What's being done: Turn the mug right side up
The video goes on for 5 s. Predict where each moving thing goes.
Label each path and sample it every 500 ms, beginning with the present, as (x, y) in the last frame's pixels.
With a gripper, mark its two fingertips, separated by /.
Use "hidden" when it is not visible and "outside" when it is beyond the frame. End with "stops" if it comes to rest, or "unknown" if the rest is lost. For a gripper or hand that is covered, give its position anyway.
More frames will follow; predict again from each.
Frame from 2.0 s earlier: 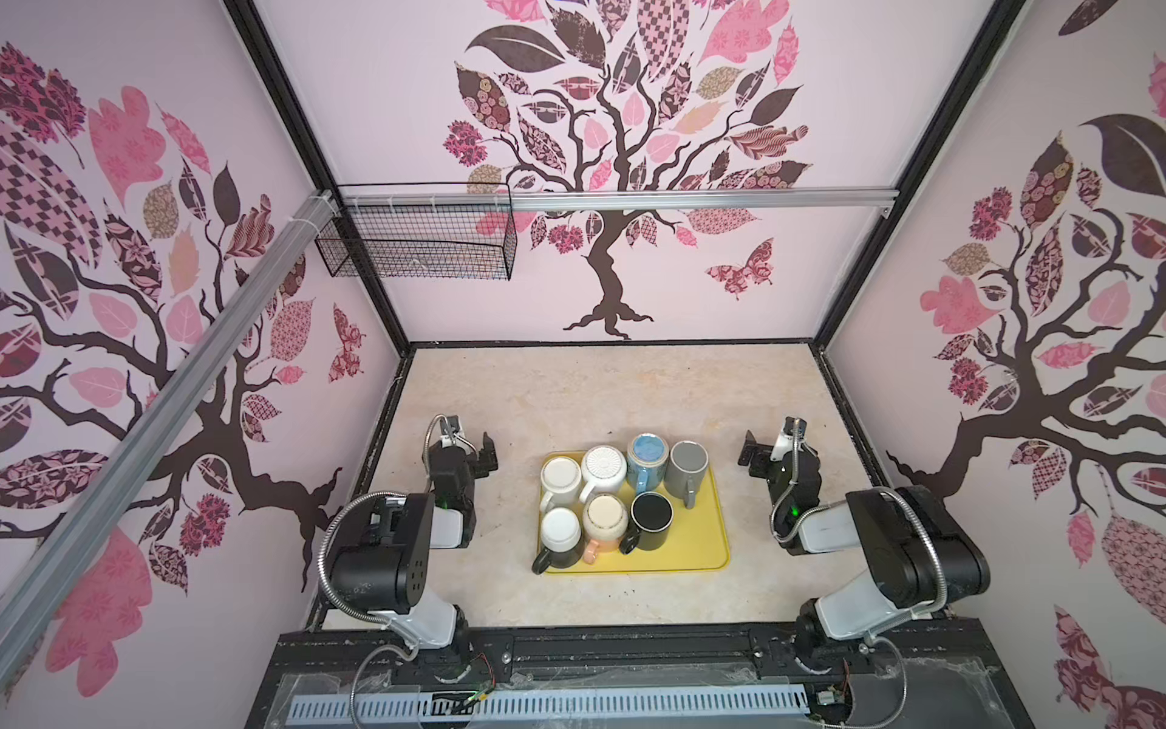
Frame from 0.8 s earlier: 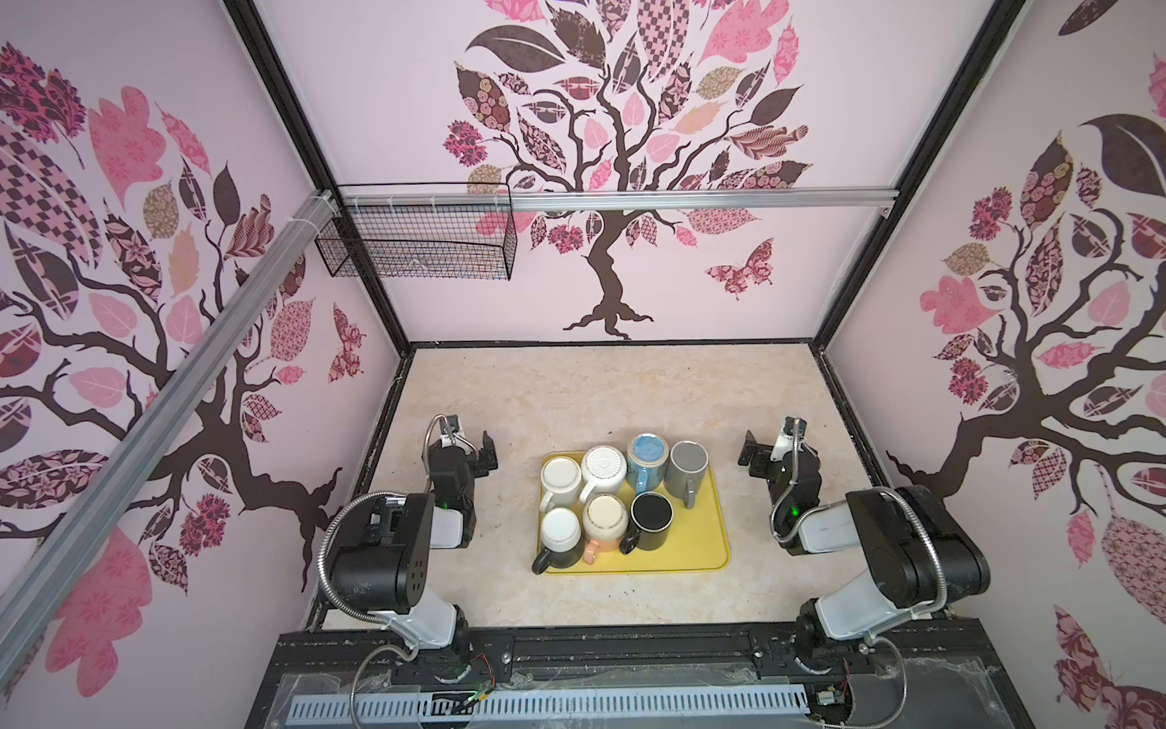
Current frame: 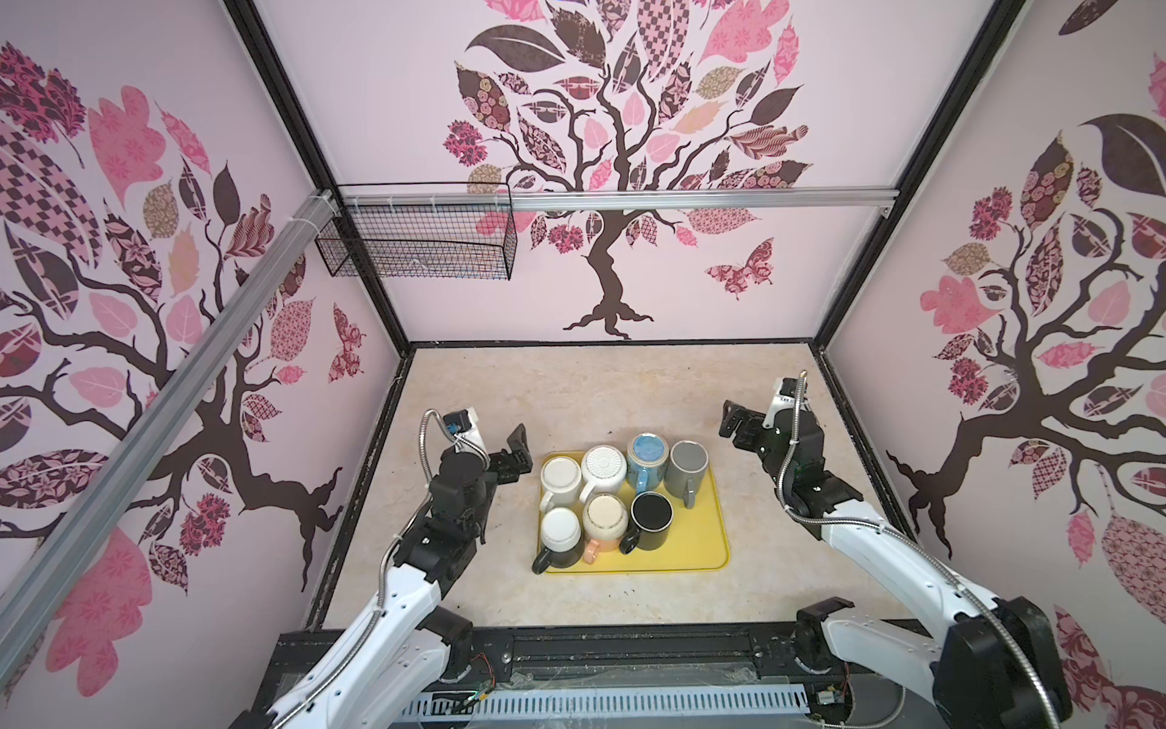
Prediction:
black and white mug: (561, 538) (561, 538) (561, 538) (562, 535) (563, 531) (562, 529) (561, 527) (561, 520) (564, 468) (575, 439) (581, 420)
left gripper: (488, 432)/(521, 425) (530, 529)/(559, 525) (525, 552)/(550, 558) (534, 553)/(556, 559) (545, 553)/(565, 558) (551, 554)/(571, 559) (558, 554)/(573, 558) (554, 547)/(564, 551) (551, 495)/(561, 499) (568, 469)/(577, 473) (579, 453)/(586, 458)
right gripper: (725, 403)/(756, 408) (681, 483)/(707, 479) (681, 485)/(707, 481) (682, 487)/(708, 483) (683, 491)/(709, 486) (683, 493)/(709, 488) (683, 495)/(709, 490) (679, 497)/(705, 490) (647, 483)/(670, 476) (624, 472)/(643, 465) (611, 464)/(627, 459)

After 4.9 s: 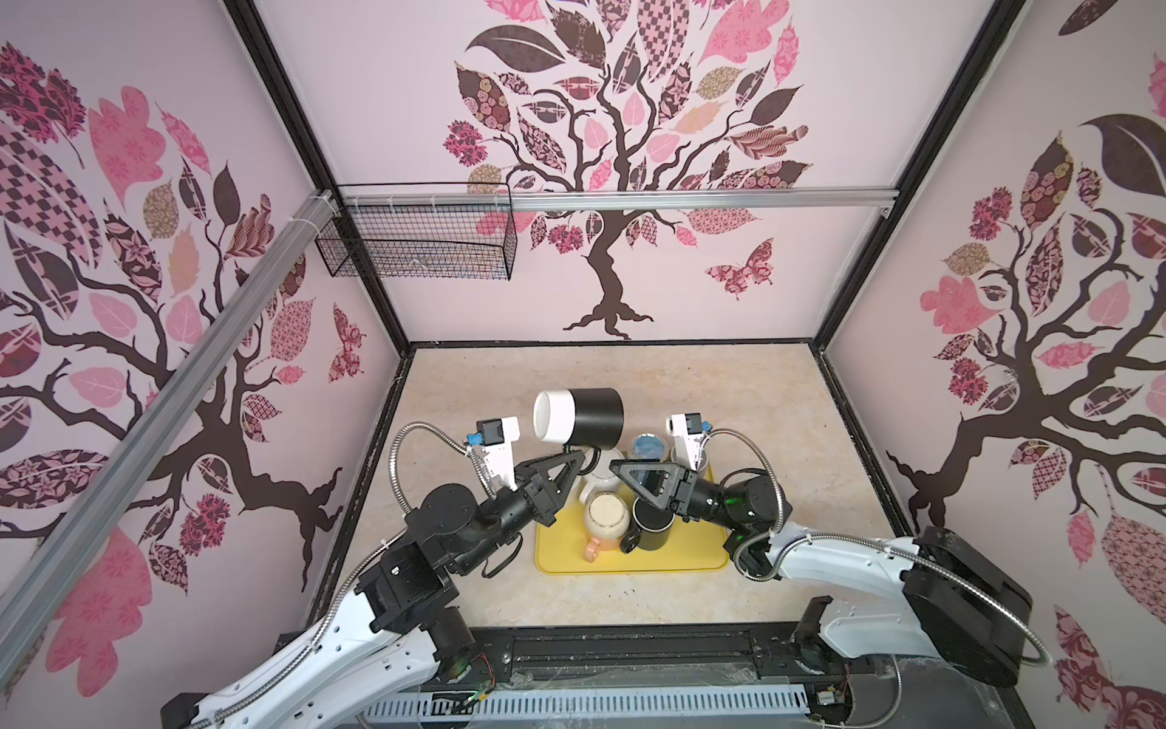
black and white mug: (579, 419) (592, 426) (589, 423) (587, 420) (616, 379) (677, 347) (736, 374) (749, 395) (748, 405) stops
left gripper: (578, 452)/(585, 457) (588, 457)/(596, 463) (585, 456)/(595, 461) (582, 454)/(594, 459) (537, 470)/(560, 461) (527, 481)/(551, 468) (540, 486)/(563, 476) (545, 488)/(568, 478) (545, 491)/(567, 482) stops
right gripper: (610, 465)/(627, 459) (612, 461)/(626, 455) (604, 455)/(616, 450) (597, 449)/(606, 445) (624, 404)/(633, 400) (680, 372)/(689, 370) (730, 394)/(739, 394) (738, 412)/(747, 413) (738, 422)/(747, 423) (737, 428)/(748, 430) (733, 425)/(755, 430)

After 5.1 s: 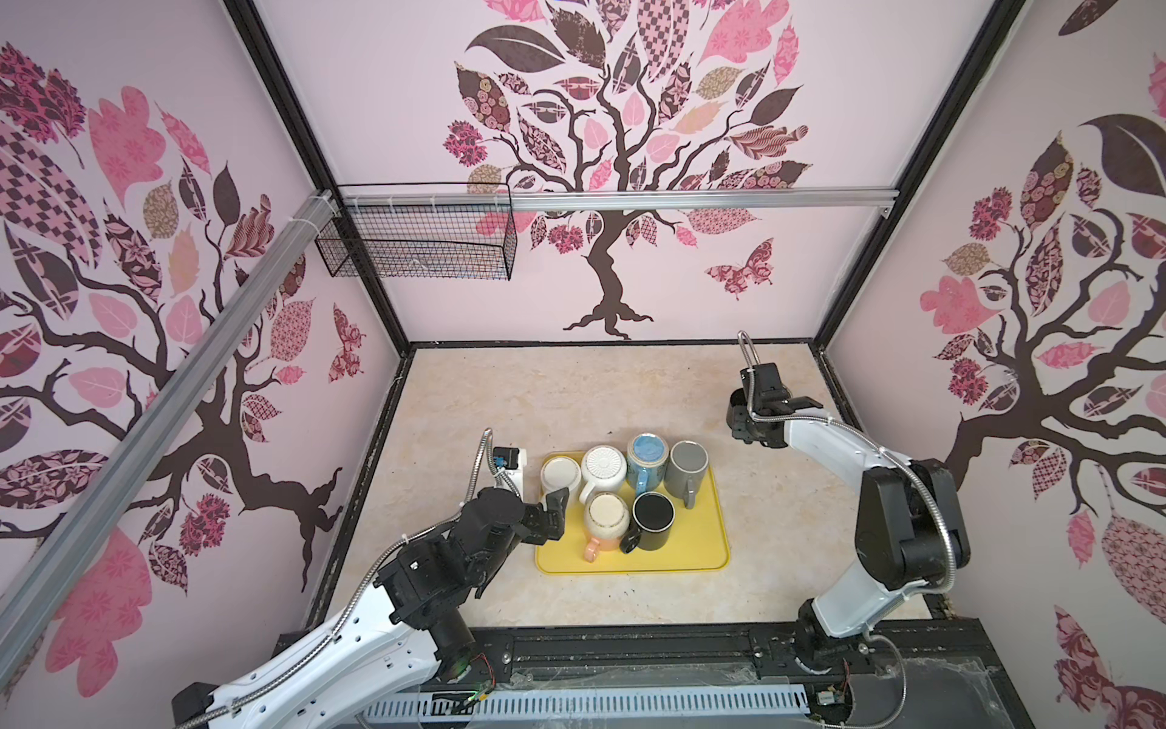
right gripper: (732, 425)/(756, 430) (689, 419)/(716, 419) (653, 471)/(679, 467) (660, 477)/(685, 474) (666, 477)/(692, 474) (667, 477)/(692, 474) stops

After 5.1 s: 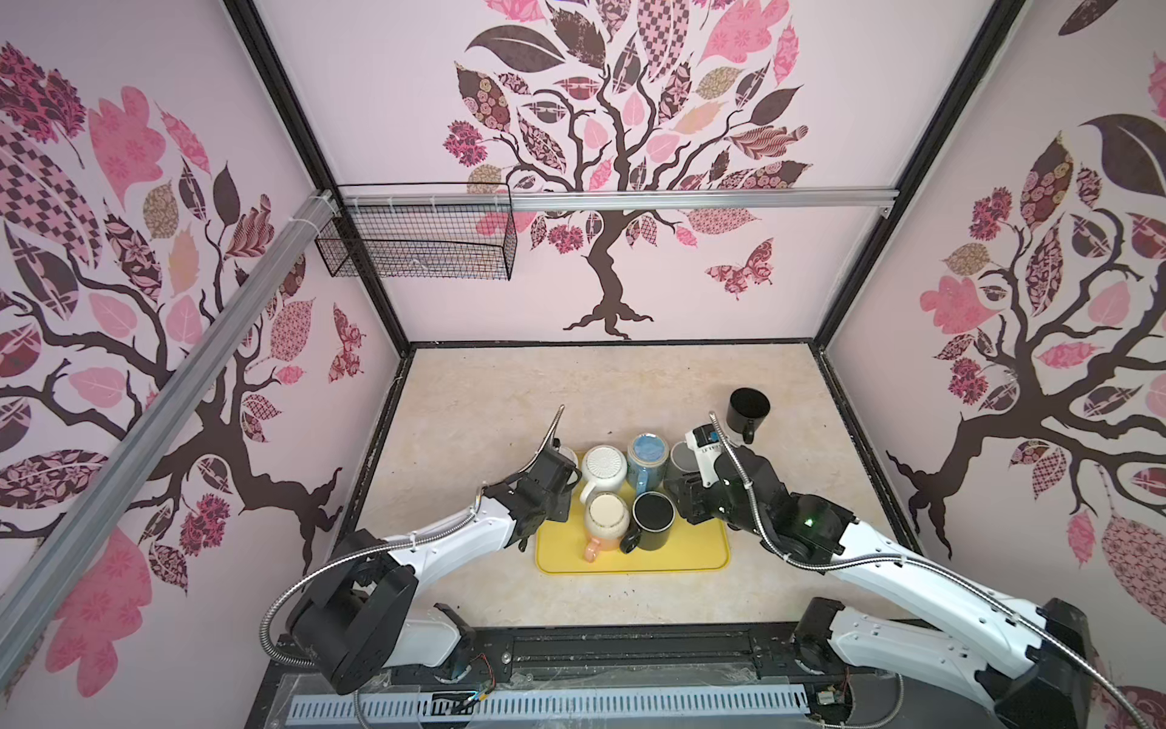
white mug with red interior: (561, 472) (559, 443) (557, 414) (583, 409) (594, 409) (601, 411) (596, 412) stops
left gripper: (559, 488)/(568, 490) (557, 465)/(565, 468) (554, 441)/(561, 447) (578, 438)/(584, 444) (589, 437)/(594, 443) (595, 439)/(601, 444) (591, 439)/(598, 445) (586, 442)/(593, 448) stops
right gripper: (674, 483)/(698, 477) (655, 467)/(678, 463) (636, 452)/(658, 448) (625, 450)/(643, 447) (614, 450)/(632, 447) (607, 447)/(623, 443) (599, 445)/(615, 441) stops

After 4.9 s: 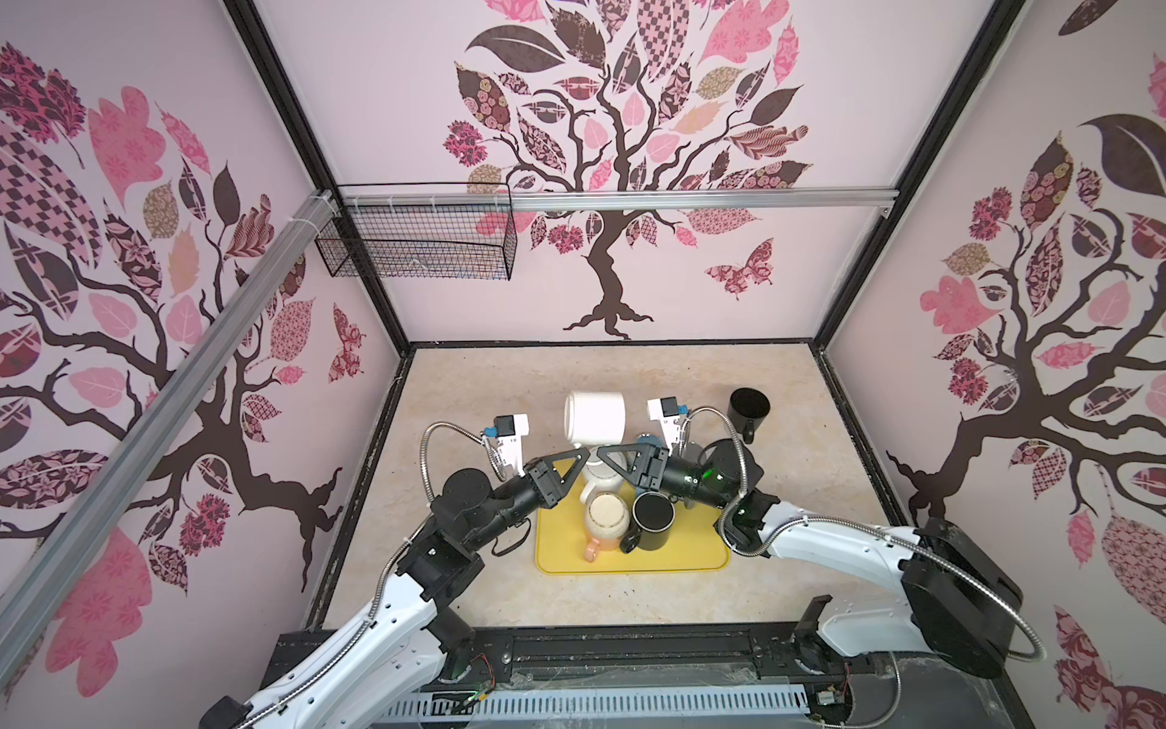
white mug with red interior: (594, 419) (588, 417) (585, 416) (607, 391) (670, 360) (702, 376) (703, 395) (705, 408) stops
left gripper: (581, 448)/(590, 454) (579, 447)/(588, 452) (576, 445)/(585, 452) (553, 451)/(570, 453) (526, 461)/(550, 455) (532, 467)/(555, 462) (540, 469)/(563, 465) stops
right gripper: (598, 450)/(609, 445) (592, 445)/(603, 441) (585, 443)/(594, 439) (608, 418)/(617, 415) (663, 384)/(672, 383) (691, 395)/(701, 395) (693, 414)/(704, 414) (696, 424)/(707, 424) (702, 420)/(716, 420) (708, 410)/(727, 410) (715, 400)/(739, 400)

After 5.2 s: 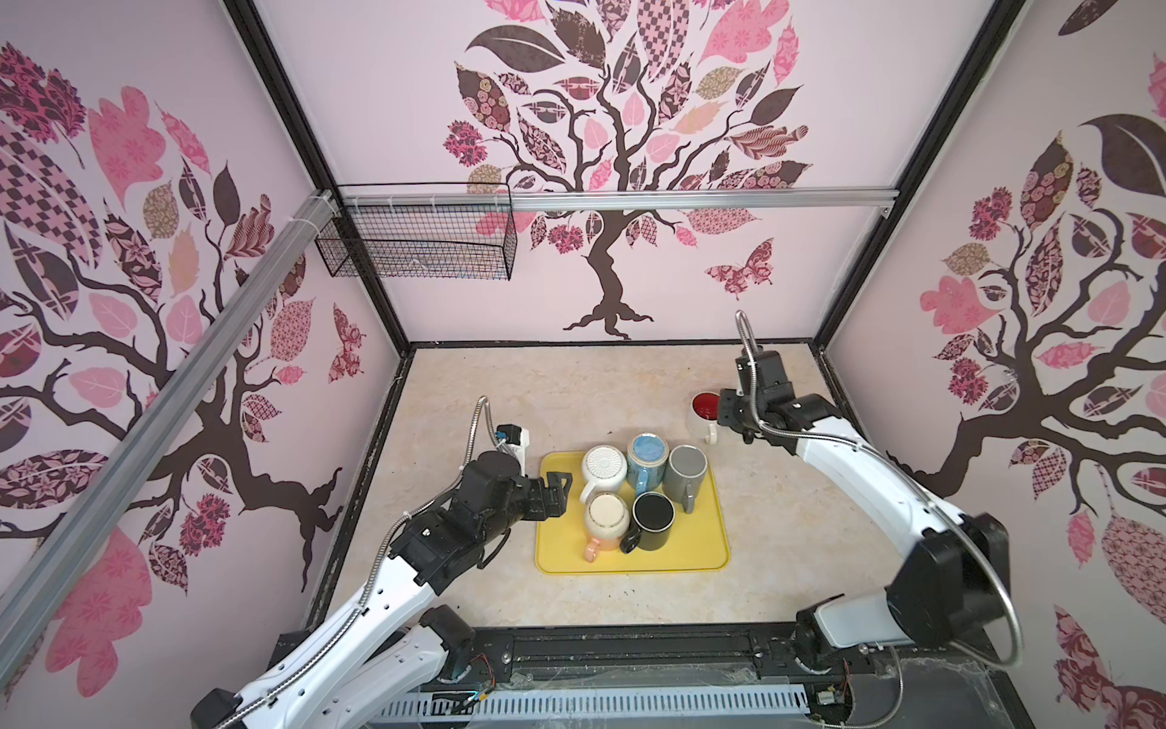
left gripper: (548, 474)/(570, 472) (567, 519)/(592, 519) (565, 533)/(590, 538) (577, 539)/(600, 546) (588, 541)/(612, 550) (595, 541)/(616, 549) (602, 541)/(619, 547) (607, 541)/(621, 545) (603, 541)/(616, 545) (593, 541)/(606, 545) (590, 541)/(601, 545)
right gripper: (718, 395)/(743, 395) (667, 457)/(692, 454) (680, 483)/(704, 477) (681, 485)/(705, 479) stops

